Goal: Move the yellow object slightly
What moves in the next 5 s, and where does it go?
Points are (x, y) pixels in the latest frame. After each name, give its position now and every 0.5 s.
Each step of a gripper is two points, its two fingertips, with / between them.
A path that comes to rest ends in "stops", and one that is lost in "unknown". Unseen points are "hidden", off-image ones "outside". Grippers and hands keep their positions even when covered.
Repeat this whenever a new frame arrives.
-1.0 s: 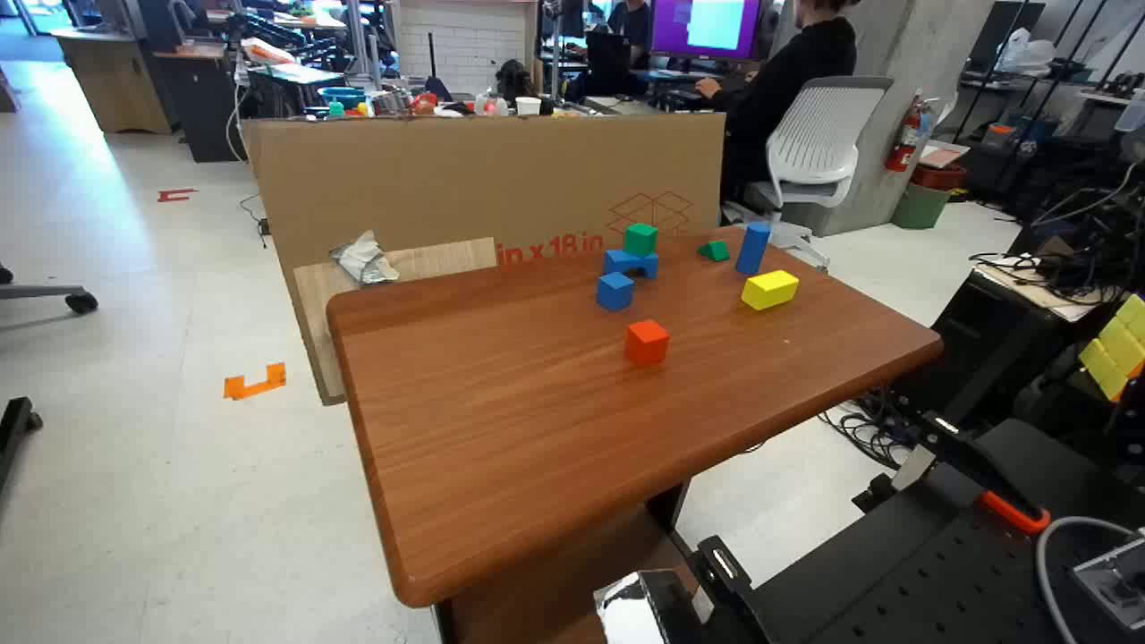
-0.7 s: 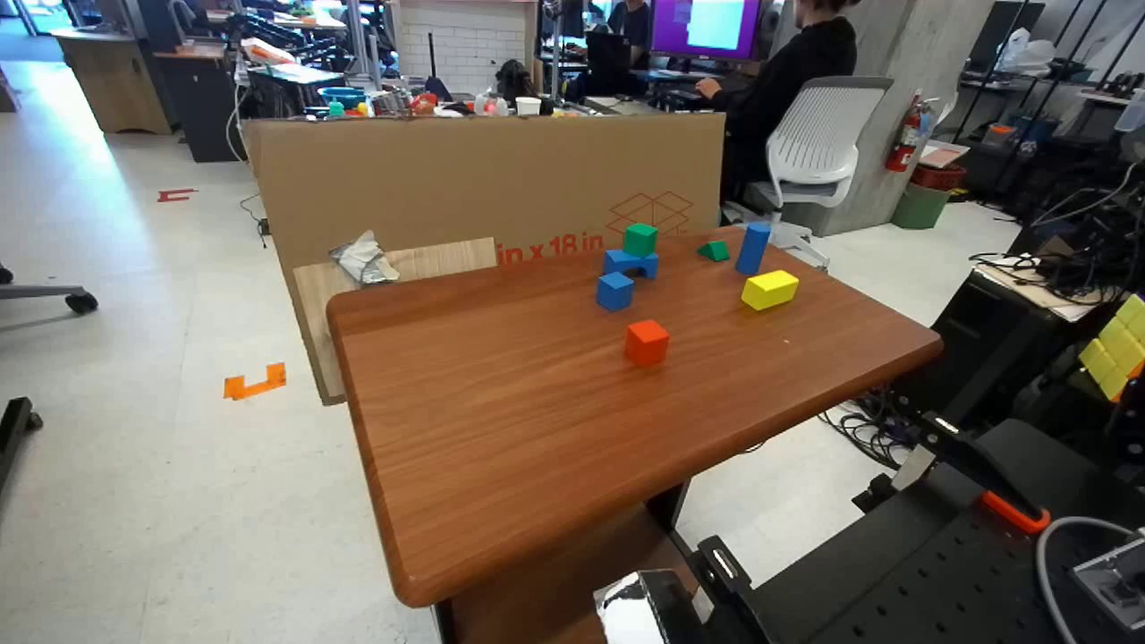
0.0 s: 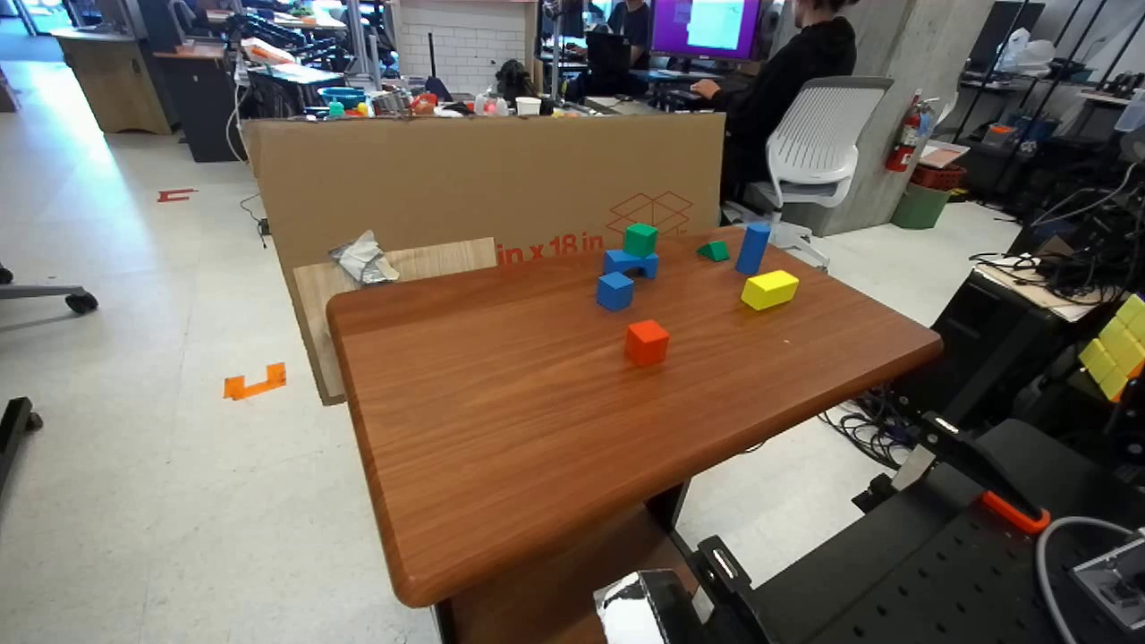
gripper: outside outside outside outside (944, 36)/(891, 25) (879, 103)/(828, 100) (837, 167)/(787, 169) (806, 206)/(754, 211) (799, 238)/(746, 244) (795, 263)/(742, 271) (795, 289)/(744, 299)

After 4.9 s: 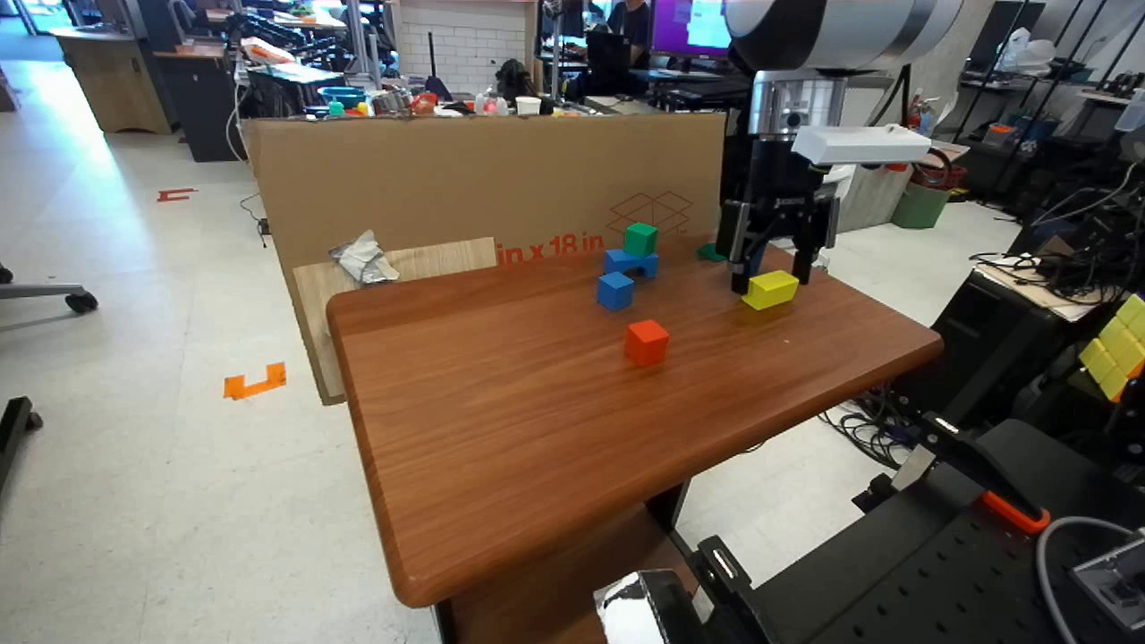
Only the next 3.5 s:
yellow rectangular block: (769, 290) (766, 285) (742, 270) (725, 263) (728, 274) (730, 288) (732, 309) (733, 326)
gripper: (796, 282)/(741, 291) (784, 290)/(745, 299) (763, 280)/(724, 288) (733, 266)/(695, 274) (739, 278)/(701, 288) (748, 294)/(710, 304) (753, 323)/(714, 334) (754, 314)/(701, 329)

